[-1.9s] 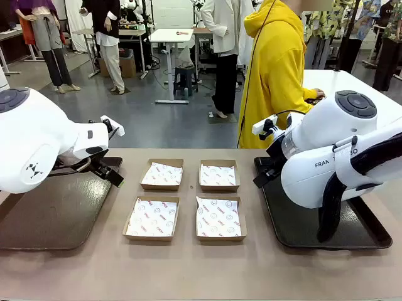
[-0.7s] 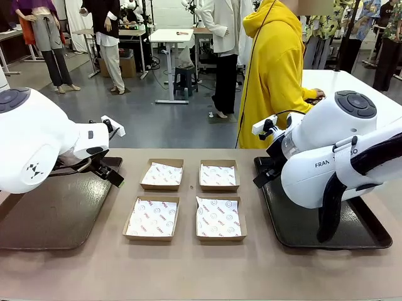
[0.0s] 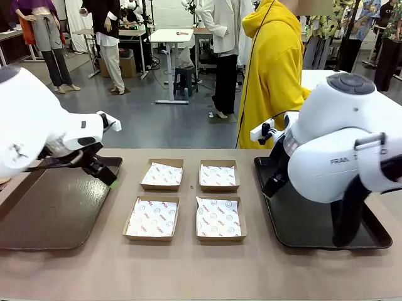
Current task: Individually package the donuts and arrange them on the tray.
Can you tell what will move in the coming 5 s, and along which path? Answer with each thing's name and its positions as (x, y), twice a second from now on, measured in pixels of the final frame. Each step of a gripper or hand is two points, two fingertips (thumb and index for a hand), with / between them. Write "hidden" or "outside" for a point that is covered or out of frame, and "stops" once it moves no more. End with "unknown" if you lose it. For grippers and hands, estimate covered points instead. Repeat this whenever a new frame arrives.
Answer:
small black serving tray: hidden hidden hidden (308, 115) (282, 113) (243, 115) (218, 119) (192, 124) (188, 128) (185, 132) (187, 133)
yellow sprinkled donut: hidden hidden hidden (301, 115) (271, 113) (229, 113) (201, 116) (173, 119) (169, 126) (166, 131) (168, 132)
red glazed donut: hidden hidden hidden (322, 112) (296, 113) (256, 115) (230, 120) (204, 125) (203, 131) (202, 134) (204, 135)
purple sprinkled donut: hidden hidden hidden (285, 106) (261, 104) (227, 103) (206, 106) (186, 108) (177, 114) (169, 118) (172, 118)
chocolate sprinkled donut: hidden hidden hidden (304, 105) (284, 105) (251, 107) (232, 111) (213, 115) (206, 118) (201, 120) (203, 120)
hand on the left: outside outside outside (276, 114)/(273, 117) (247, 109)/(243, 113) (205, 106)/(202, 110) (180, 107)/(177, 111) (155, 108)/(151, 112) (145, 116)/(141, 121) (136, 122)/(133, 127) (139, 122)/(136, 128)
hand on the right: outside (318, 97)/(324, 96) (327, 95)/(334, 94) (329, 103)/(336, 103) (310, 110)/(317, 112) (277, 114)/(283, 118) (257, 121)/(263, 125) (238, 128)/(242, 132) (235, 129)/(240, 133) stops
robot's left gripper: (116, 186)/(96, 172) (70, 207)/(53, 188) (69, 208)/(53, 189) (70, 189)/(64, 190) (32, 138)/(46, 169) (5, 138)/(16, 170) outside/(3, 173) stops
robot's right gripper: (285, 176)/(265, 193) (322, 182)/(300, 203) (324, 183)/(302, 204) (315, 184)/(298, 181) (347, 172)/(356, 146) (388, 187)/outside (394, 188)/outside stops

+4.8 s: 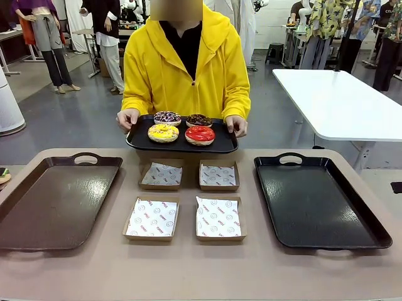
small black serving tray: (183, 134) (194, 131) (204, 128) (206, 125) (204, 122) stops
yellow sprinkled donut: (163, 133) (175, 131) (186, 128) (189, 124) (187, 122) stops
red glazed donut: (200, 135) (210, 133) (219, 130) (221, 126) (218, 124) stops
purple sprinkled donut: (167, 119) (178, 116) (188, 114) (190, 112) stops
chocolate sprinkled donut: (199, 121) (209, 119) (218, 116) (218, 114) stops
hand on the left: (134, 123)/(131, 129) (147, 122)/(144, 126) (158, 120)/(156, 124) (163, 120)/(159, 124) stops
hand on the right: (231, 132)/(237, 135) (238, 130)/(245, 133) (245, 128)/(252, 130) (245, 124)/(252, 127) (242, 123)/(250, 126) stops
robot's left gripper: outside/(5, 173) outside/(5, 173) outside/(5, 173) outside/(5, 173) (30, 126)/(26, 154) (92, 147)/(67, 159) (127, 191)/(96, 189) (147, 214)/(117, 211) (146, 214)/(116, 211) (146, 214)/(115, 211) (144, 222)/(113, 218)

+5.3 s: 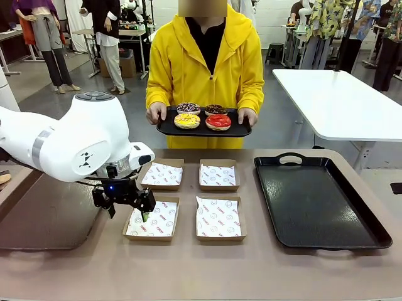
paper-lined cardboard box: (151, 218) (151, 218) (150, 219) (149, 219) (142, 189) (143, 157) (149, 152) stops
yellow sprinkled donut: (187, 121) (186, 121) (186, 121) (185, 120) (184, 116) (185, 114) (187, 116) (176, 126) (159, 140) (156, 150) (156, 152)
hand on the left: (163, 119)/(158, 122) (163, 119)/(157, 122) (162, 118)/(157, 122) (161, 118)/(156, 122) (161, 112)/(155, 117) (170, 111)/(164, 115) (195, 115)/(188, 120) (190, 126)/(184, 132) (176, 139)/(172, 145) (175, 129)/(170, 134) (158, 120)/(154, 127)
hand on the right: (240, 124)/(249, 126) (240, 123)/(248, 126) (240, 122)/(248, 125) (240, 121)/(247, 125) (240, 117)/(247, 121) (241, 115)/(248, 118) (242, 115)/(250, 118) (241, 116)/(249, 119) (240, 116)/(248, 120) (238, 117)/(246, 120) (236, 119)/(244, 122)
robot's left gripper: (143, 220)/(117, 217) (134, 219)/(129, 219) (134, 218)/(128, 218) (130, 217)/(130, 217) (119, 183)/(119, 183) (123, 147)/(123, 147) (131, 147)/(130, 147) stops

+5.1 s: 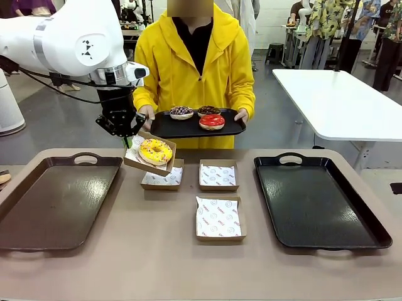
paper-lined cardboard box: (150, 154) (150, 154) (131, 152) (72, 161) (48, 179) (43, 186) (43, 185) (49, 193) (55, 204) stops
small black serving tray: (198, 124) (194, 124) (195, 124) (202, 122) stops
yellow sprinkled donut: (156, 152) (156, 152) (138, 150) (85, 159) (61, 178) (56, 185) (56, 183) (61, 191) (67, 202) stops
red glazed donut: (212, 122) (208, 123) (209, 123) (216, 122) (217, 120) (219, 120) (220, 120) (219, 120) (219, 120) stops
purple sprinkled donut: (182, 113) (177, 114) (178, 113) (185, 111) (188, 109) stops
chocolate sprinkled donut: (209, 112) (205, 114) (206, 113) (213, 112) (215, 110) stops
hand on the left: (153, 119)/(150, 126) (154, 122)/(146, 126) (155, 121)/(147, 126) (163, 119)/(155, 123) (166, 117)/(157, 121) stops
hand on the right: (235, 120)/(243, 123) (232, 122)/(239, 125) (233, 121)/(241, 124) (240, 120)/(247, 123) stops
robot's left gripper: (130, 147)/(129, 147) (130, 147)/(129, 147) (116, 141)/(116, 141) (50, 151)/(49, 151) (20, 173)/(20, 173) (19, 178)/(18, 178) (18, 177)/(18, 177) (27, 184)/(26, 184) (34, 197)/(33, 197) stops
robot's right gripper: (394, 189)/outside (394, 189)/outside (381, 174)/(386, 143) (323, 155)/(304, 126) (282, 181)/(254, 163) (279, 183)/(251, 166) (280, 183)/(252, 166) (271, 188)/(239, 181) (267, 204)/(234, 203) (262, 217)/(229, 215) (261, 217)/(229, 215)

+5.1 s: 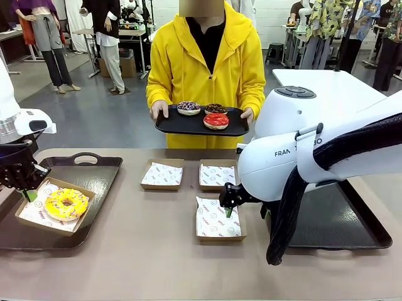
paper-lined cardboard box: (55, 206) (57, 206) (61, 211) (62, 212) (61, 218) stops
paper-lined cardboard box: (220, 218) (220, 218) (220, 218) (220, 218) (220, 218) (221, 219) (222, 219) (220, 201) (217, 163) (214, 138) (212, 138)
yellow sprinkled donut: (67, 204) (68, 204) (72, 210) (72, 210) (71, 214) stops
hand on the left: (166, 117)/(156, 120) (168, 117)/(158, 120) (168, 117)/(158, 120) (168, 117)/(158, 120) (168, 117)/(158, 120) (168, 117)/(158, 120) (167, 117)/(157, 120) (162, 111)/(152, 122) (197, 108)/(190, 119) (224, 111)/(219, 119) (224, 119)/(219, 127)
robot's left gripper: (32, 199)/(32, 199) (33, 200)/(33, 200) (39, 205)/(38, 205) (39, 206)/(39, 206) (52, 204)/(25, 203) (54, 204)/(22, 203) (56, 204)/(21, 203) (52, 192)/(21, 199) outside outside outside
robot's right gripper: (261, 217)/(229, 215) (263, 217)/(230, 216) (261, 224)/(229, 222) (260, 224)/(228, 223) (248, 226)/(239, 226) (246, 226)/(240, 226) (244, 226)/(243, 226) (242, 214)/(242, 214) (246, 159)/(246, 159) (232, 139)/(232, 139) (233, 142)/(233, 142)

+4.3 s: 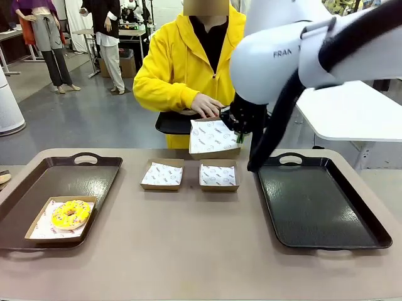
paper-lined cardboard box: (215, 137) (213, 138) (211, 139) (210, 139) (210, 140) (210, 140) (210, 140) (220, 145) (252, 164) (283, 183) (295, 191)
small black serving tray: (203, 121) (204, 121) (206, 120) (207, 120) (212, 121) (212, 124) (197, 123) (193, 124) (199, 121) (205, 119) (207, 118)
red glazed donut: (217, 122) (215, 126) (213, 131) (210, 136) (210, 139) (210, 139) (210, 139) (217, 144) (247, 163) (277, 182) (289, 190)
purple sprinkled donut: (188, 108) (189, 108) (189, 108) (190, 108) (197, 108) (195, 112) (180, 112) (178, 112) (184, 110) (189, 108) (192, 107)
chocolate sprinkled donut: (216, 110) (216, 110) (217, 109) (217, 109) (223, 110) (222, 112) (208, 112) (205, 112) (211, 111) (216, 109) (219, 108)
hand on the left: (224, 107)/(219, 116) (224, 115)/(219, 124) (224, 124)/(220, 132) (224, 132)/(220, 140) (206, 105)/(200, 110) (168, 115)/(165, 124) (155, 117)/(151, 122) (151, 119)/(148, 124) (157, 117)/(153, 121) (162, 114)/(159, 118) (165, 112)/(162, 117)
robot's left gripper: outside outside outside outside outside outside outside outside (41, 104)/(27, 131) (102, 121)/(80, 135) (128, 142)/(104, 150)
robot's right gripper: (239, 141)/(238, 141) (231, 141)/(231, 141) (233, 142)/(233, 142) (233, 142)/(232, 142) (233, 142)/(233, 142) (233, 142)/(232, 142) (233, 142)/(232, 142) (241, 145)/(241, 145) (301, 167)/(301, 167) (326, 188)/(325, 188) (318, 197)/(318, 197)

